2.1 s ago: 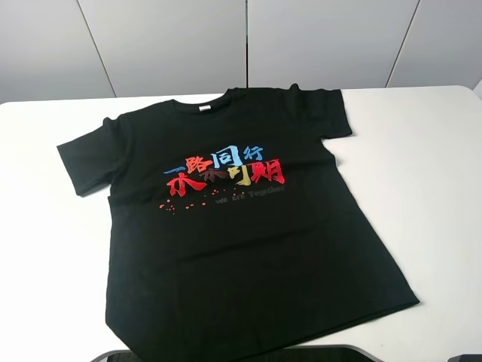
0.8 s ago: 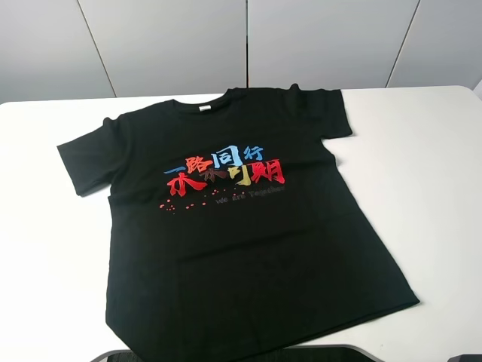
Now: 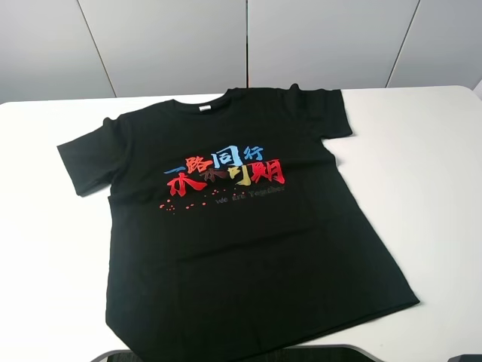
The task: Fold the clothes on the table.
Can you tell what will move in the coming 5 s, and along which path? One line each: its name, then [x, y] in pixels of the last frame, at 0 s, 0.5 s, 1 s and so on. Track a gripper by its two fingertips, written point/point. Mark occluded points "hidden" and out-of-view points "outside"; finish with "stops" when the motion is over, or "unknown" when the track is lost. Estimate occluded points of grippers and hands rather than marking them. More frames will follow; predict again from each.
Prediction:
black printed T-shirt: [233, 220] [233, 220] [233, 220] [233, 220] [233, 220] [233, 220] [233, 220] [233, 220] [233, 220] [233, 218] [232, 210]
left gripper: outside outside [53, 173]/[57, 166] [86, 204]/[88, 196] [96, 205]/[98, 193] [106, 222]/[112, 200] [112, 216]/[116, 195] [113, 215]/[118, 195] [110, 222]/[117, 203] [104, 225]/[107, 221] [102, 217]/[106, 213]
right gripper: outside outside [380, 122]/[372, 114] [343, 143]/[335, 137] [343, 161]/[337, 155] [325, 163]/[322, 147] [325, 173]/[322, 155] [326, 177]/[322, 158] [327, 178]/[323, 160] [341, 179]/[337, 174] [338, 172]/[334, 167]

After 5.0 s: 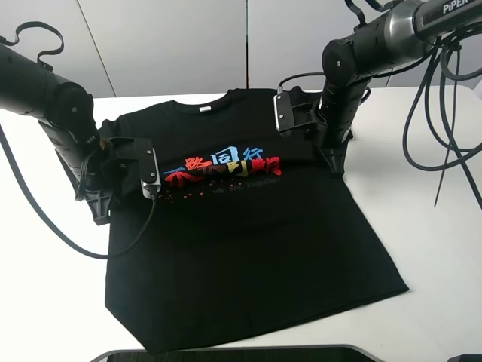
black printed T-shirt: [232, 214] [232, 159] [231, 104] [219, 81] [215, 134] [218, 140] [222, 121] [227, 102] [234, 32] [224, 95] [225, 143]
left gripper: [102, 223]/[106, 219] [102, 151]/[107, 146] [102, 78]/[108, 74] [93, 53]/[99, 49] [103, 131]/[109, 126] [110, 140]/[116, 134] [113, 113]/[119, 107] [116, 86]/[122, 81] outside [115, 131]/[120, 127] [105, 155]/[110, 150]
right gripper: [337, 177]/[334, 172] [341, 113]/[335, 108] [344, 48]/[337, 44] [332, 22]/[325, 17] [324, 123]/[318, 117] [325, 133]/[319, 127] [329, 99]/[323, 94] [333, 66]/[327, 61] outside [316, 113]/[310, 108] [336, 156]/[330, 151]

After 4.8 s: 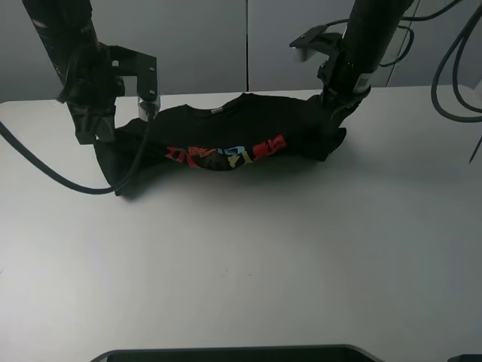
black printed T-shirt: [221, 136] [229, 150] [224, 152] [221, 139] [218, 134] [217, 131] [217, 131] [217, 132] [217, 132] [216, 133] [215, 136]
left gripper: [108, 141]/[113, 137] [101, 169]/[107, 166] [93, 169]/[98, 164] [101, 141]/[107, 138] [101, 143]/[106, 140] [104, 148]/[110, 145] [115, 154]/[122, 149] [125, 141]/[133, 135] [136, 109]/[142, 104] [149, 101]/[154, 95] [153, 131]/[159, 126]
right gripper: [330, 130]/[324, 124] [342, 185]/[336, 180] [333, 170]/[327, 165] [313, 133]/[308, 128] [306, 128]/[301, 123] [306, 129]/[301, 124] [313, 137]/[308, 131] [314, 132]/[309, 125] [316, 109]/[311, 103] [315, 115]/[310, 109] [306, 132]/[300, 125]

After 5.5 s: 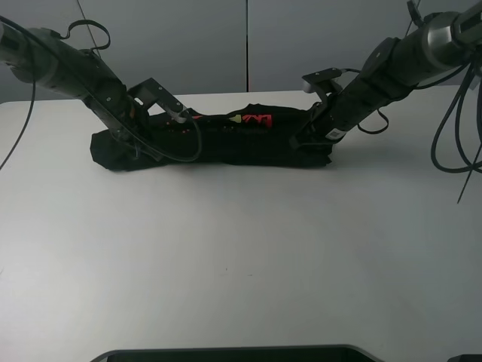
black printed T-shirt: [214, 139] [214, 168] [214, 187] [214, 187] [214, 187] [214, 187] [214, 187] [214, 187] [239, 187] [299, 180] [291, 175]
left gripper: [157, 160]/[164, 155] [150, 174]/[156, 168] [140, 175]/[146, 169] [134, 155]/[141, 148] [129, 137]/[136, 130] [127, 133]/[135, 125] [126, 130]/[134, 122] [125, 127]/[133, 120] [125, 127]/[133, 120] [125, 127]/[133, 120] [124, 111]/[131, 103]
right gripper: [297, 149]/[291, 141] [301, 163]/[296, 155] [331, 172]/[317, 152] [335, 159]/[326, 143] [339, 151]/[332, 138] [338, 170]/[323, 150] [335, 175]/[318, 155] [327, 177]/[311, 158] [331, 171]/[322, 161] [371, 146]/[364, 136] [334, 131]/[328, 121]

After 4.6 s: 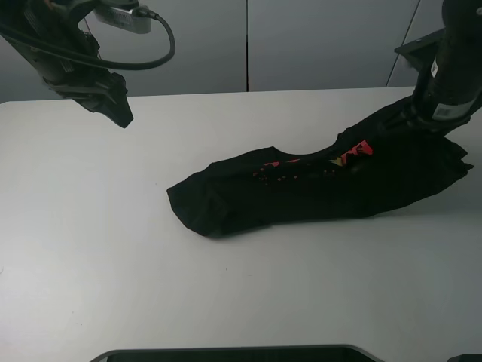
black printed T-shirt: [320, 178] [280, 174] [250, 177] [236, 188] [224, 194] [213, 199] stops
left gripper: [125, 127]/[133, 120] [124, 104]/[131, 96] [114, 74]/[121, 64] [97, 41]/[103, 29] [98, 40]/[104, 27] [98, 38]/[104, 26] outside outside outside outside outside
right gripper: [385, 136]/[379, 126] [314, 129]/[308, 118] [253, 146]/[246, 134] [208, 189]/[200, 179] [172, 205]/[163, 193] [140, 218]/[128, 205] [225, 150]/[216, 143] outside outside outside outside

